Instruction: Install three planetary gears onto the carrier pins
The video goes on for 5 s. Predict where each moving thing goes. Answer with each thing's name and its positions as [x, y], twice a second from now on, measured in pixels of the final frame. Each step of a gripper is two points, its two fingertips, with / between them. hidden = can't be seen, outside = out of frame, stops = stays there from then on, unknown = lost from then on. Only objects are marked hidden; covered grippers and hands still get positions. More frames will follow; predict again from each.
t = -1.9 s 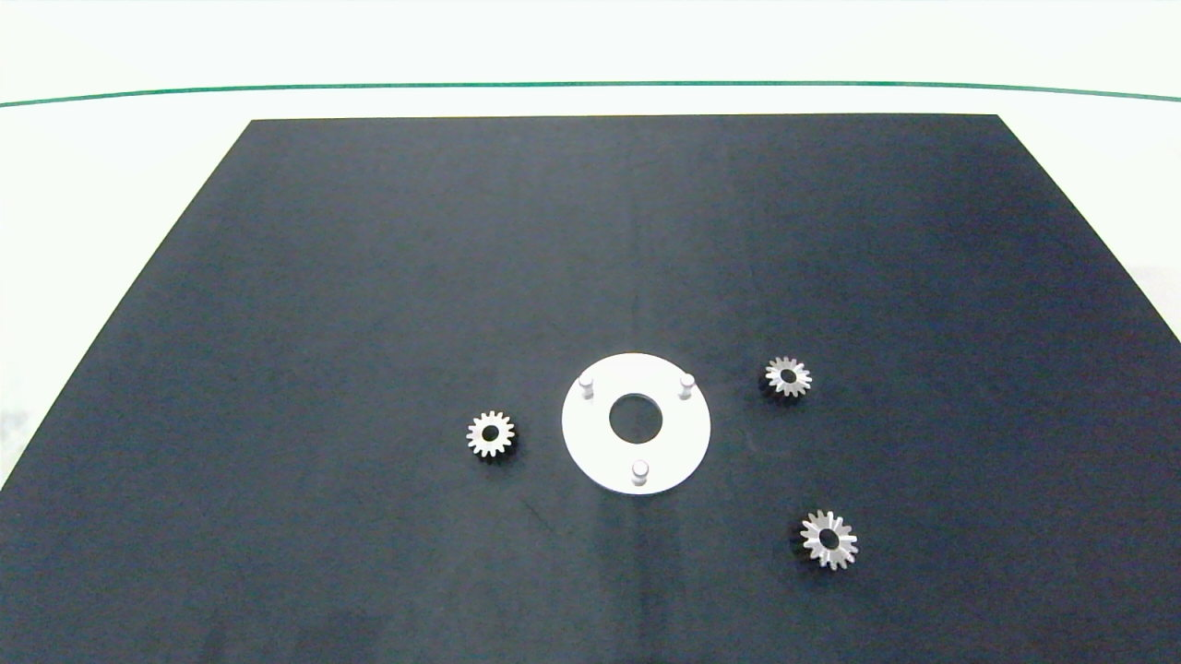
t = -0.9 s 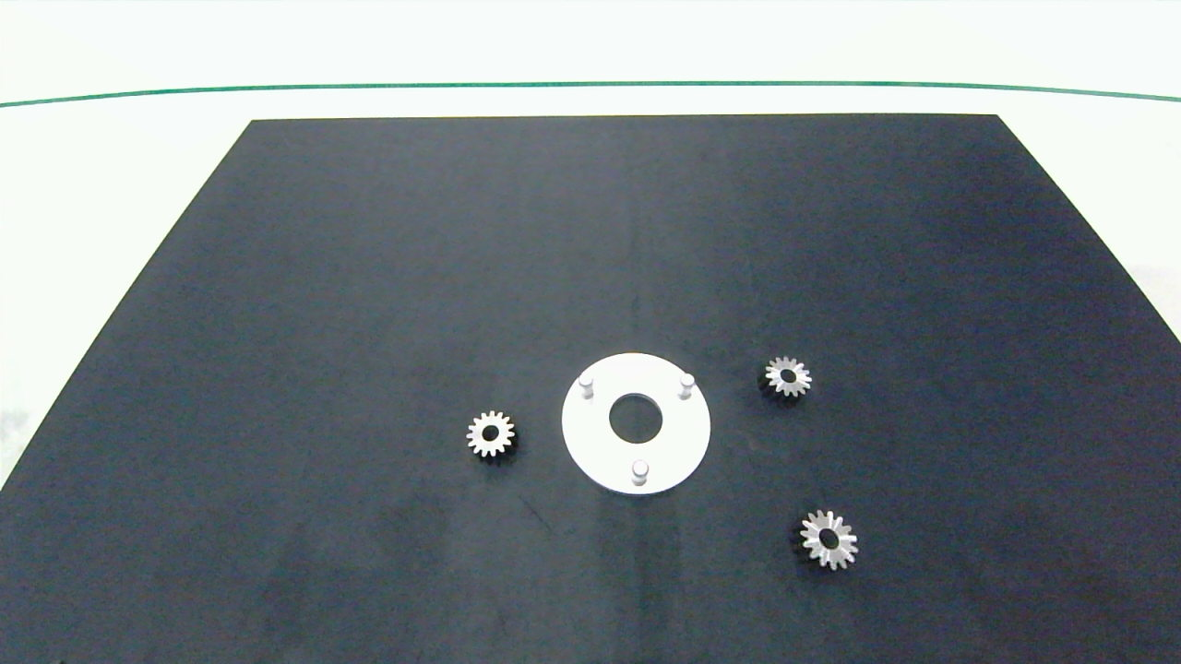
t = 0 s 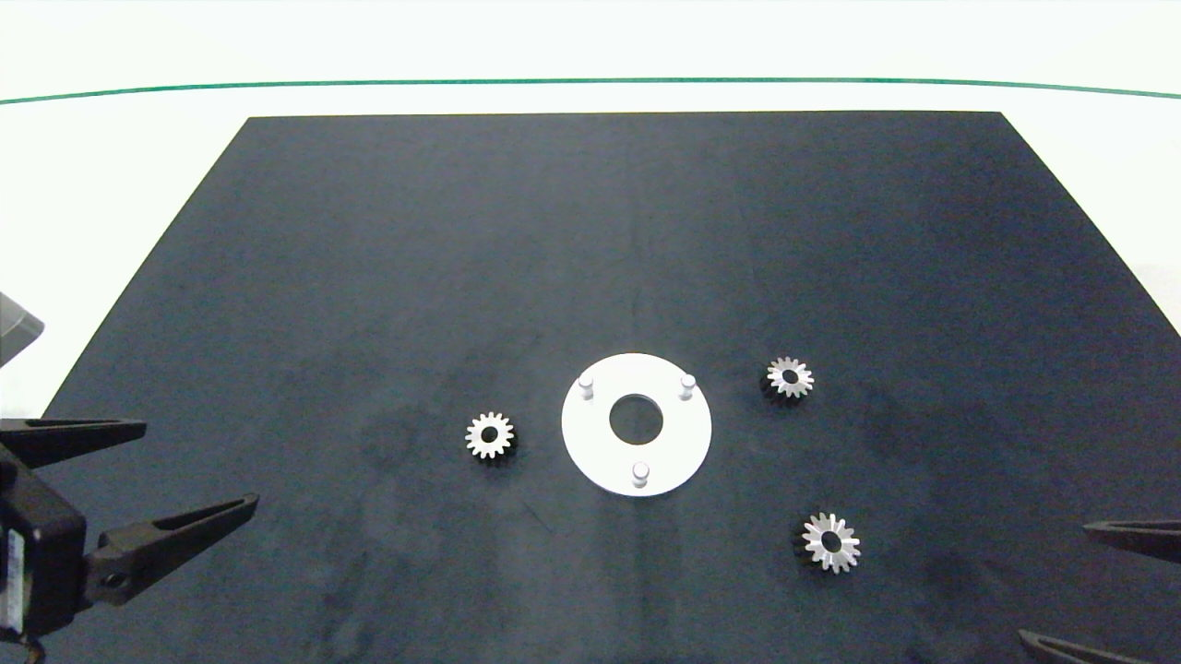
robot's left gripper: [129, 429]/[245, 499] [165, 441]/[274, 507] [160, 439]/[270, 502] [157, 435]/[268, 497] [156, 434]/[267, 497] [156, 434]/[267, 497] stops
robot's right gripper: [1028, 624]/[1094, 522] [978, 628]/[1040, 530] [881, 599]/[937, 507] [829, 597]/[888, 500] [806, 590]/[866, 496] [803, 579]/[854, 501] [807, 567]/[850, 503] [807, 566]/[840, 515] [802, 553]/[826, 519] [807, 548]/[821, 527] [812, 543]/[817, 534]

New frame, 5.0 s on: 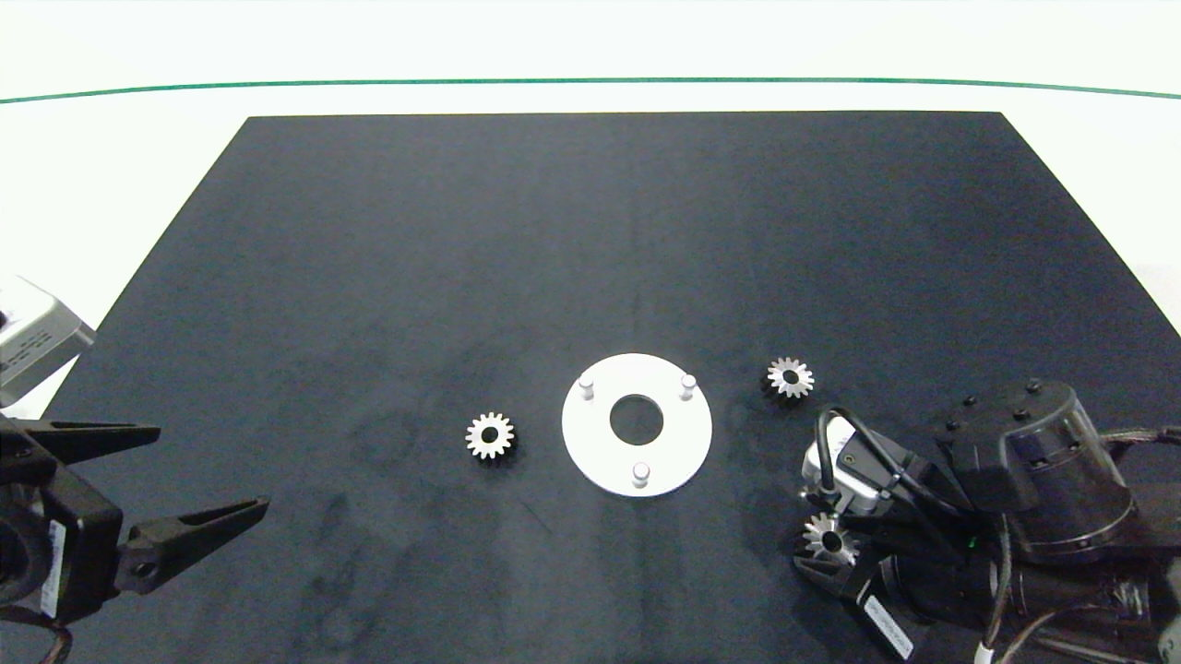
small silver gear: [827, 542] [788, 509] [749, 476] [711, 445] [685, 452] [660, 458] [641, 465] [638, 470] stops
robot's left gripper: [147, 431]/[259, 498] [142, 431]/[255, 497] [107, 421]/[227, 490] [86, 413]/[211, 483] [60, 402]/[192, 472] [57, 401]/[190, 471] [57, 401]/[190, 471] [54, 401]/[188, 470] [49, 398]/[184, 468] [34, 399]/[172, 470] [40, 406]/[176, 479]
robot's right gripper: [812, 543]/[817, 534] [807, 526]/[809, 523] [771, 471]/[773, 468] [701, 442]/[704, 439] [656, 454]/[658, 450] [642, 464]/[645, 460] [632, 464]/[634, 461] [600, 515]/[662, 419] [614, 500]/[677, 407] [793, 414]/[869, 335] [834, 397]/[915, 341]

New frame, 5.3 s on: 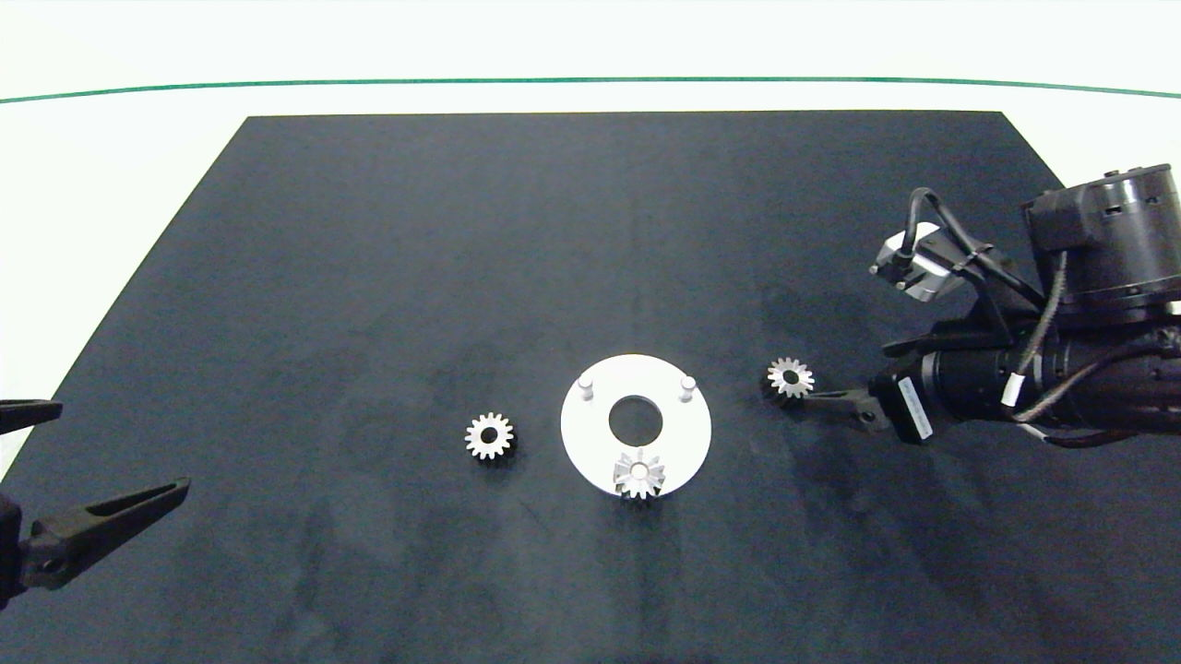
small silver gear: [788, 380] [788, 380] [788, 380] [788, 380] [788, 380] [787, 380] [784, 380] [784, 380] [785, 383] [786, 381] [773, 358]
robot's right gripper: [811, 395]/[888, 345] [762, 409]/[831, 361] [753, 405]/[816, 360] [755, 397]/[807, 360] [755, 391]/[796, 363] [760, 388]/[790, 368] [765, 385]/[786, 372] [771, 384]/[781, 378] [775, 382]/[777, 381] [781, 383]/[782, 382] [765, 354]/[766, 353]

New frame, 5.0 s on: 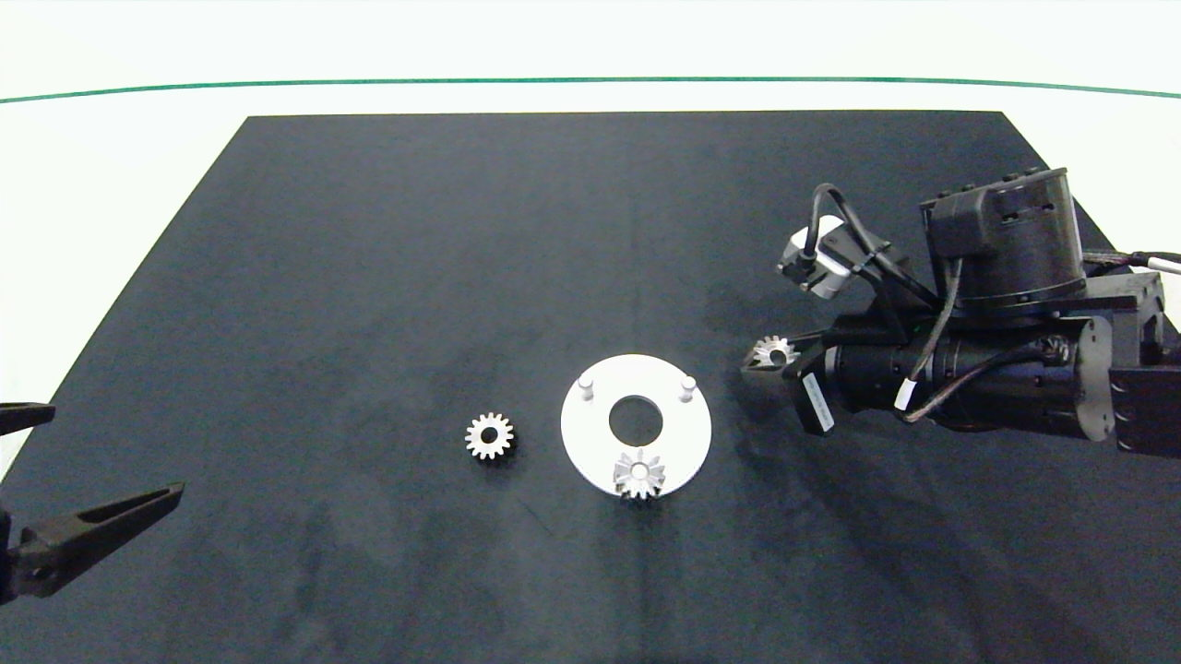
small silver gear: [773, 358] [714, 349] [690, 360] [689, 367] [688, 371] stops
robot's right gripper: [765, 354]/[766, 353] [701, 346]/[702, 346] [681, 358]/[681, 357] [680, 370]/[681, 369] [680, 371]/[680, 370] [681, 373]/[682, 373] [684, 374]/[684, 374] [689, 371]/[690, 370] [652, 400]/[723, 339] [650, 397]/[722, 336] [653, 377]/[727, 316]

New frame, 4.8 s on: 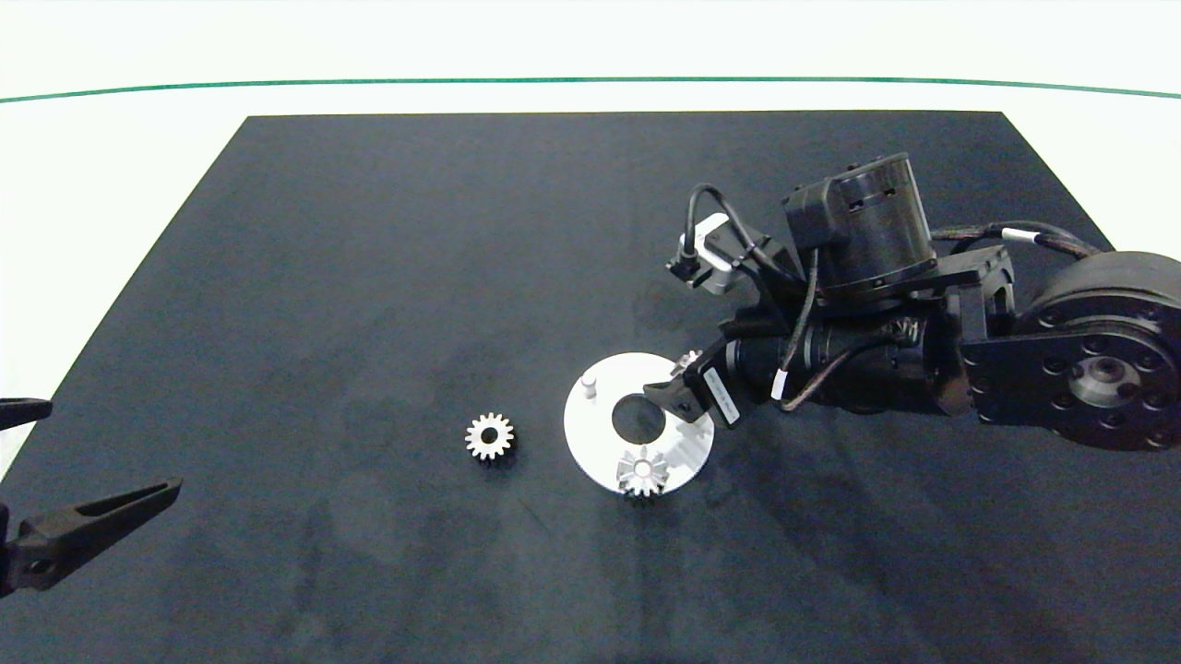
robot's left gripper: [35, 408]/[171, 481] [34, 408]/[170, 481] [33, 408]/[170, 481] [29, 407]/[167, 479] [28, 407]/[166, 478] [43, 410]/[177, 481] [172, 393]/[282, 456] [222, 419]/[327, 499] [272, 411]/[374, 483] [317, 415]/[412, 484] [395, 413]/[483, 480]
robot's right gripper: [648, 385]/[721, 324] [669, 362]/[748, 301] [696, 354]/[775, 296] [688, 357]/[766, 301] [679, 351]/[756, 298] [803, 350]/[893, 300] [982, 385]/[1102, 336] [1042, 443]/[1171, 389] [1056, 529]/[1171, 457] [1030, 577]/[1131, 492] [1028, 583]/[1128, 497]

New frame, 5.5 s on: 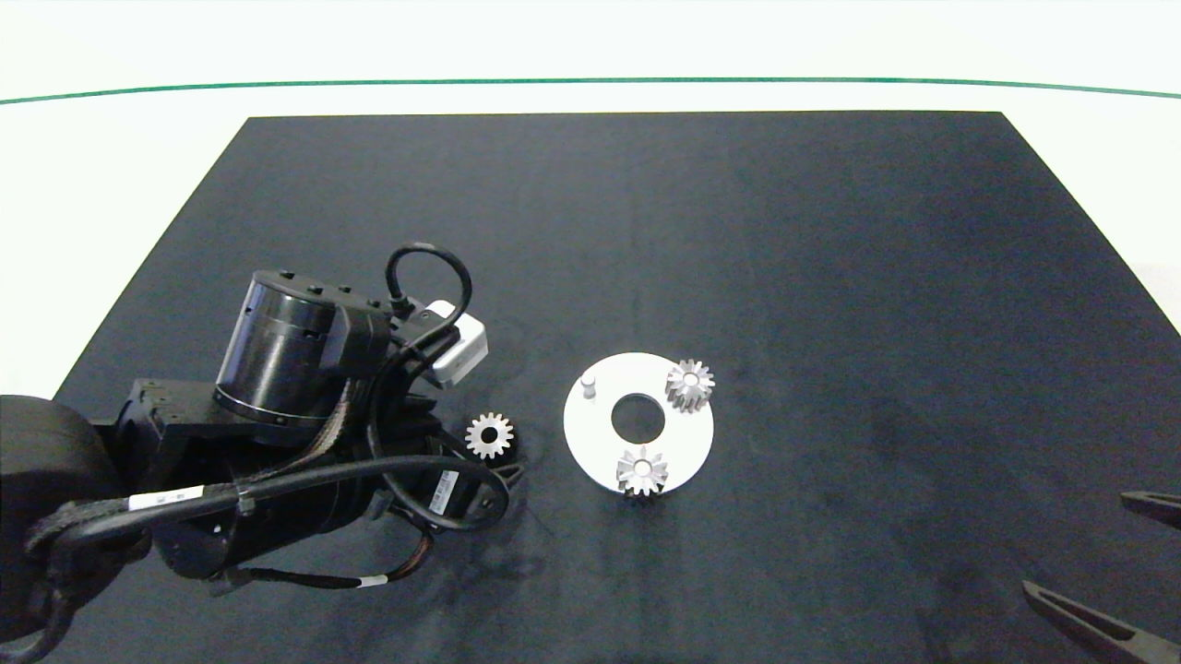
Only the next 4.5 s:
robot's left gripper: [428, 403]/[512, 466] [445, 413]/[522, 471] [452, 419]/[516, 467] [458, 421]/[510, 459] [467, 423]/[507, 451] [474, 429]/[501, 448] [480, 432]/[494, 443] [483, 437]/[487, 440] [486, 441]/[486, 441] [477, 425]/[477, 425]

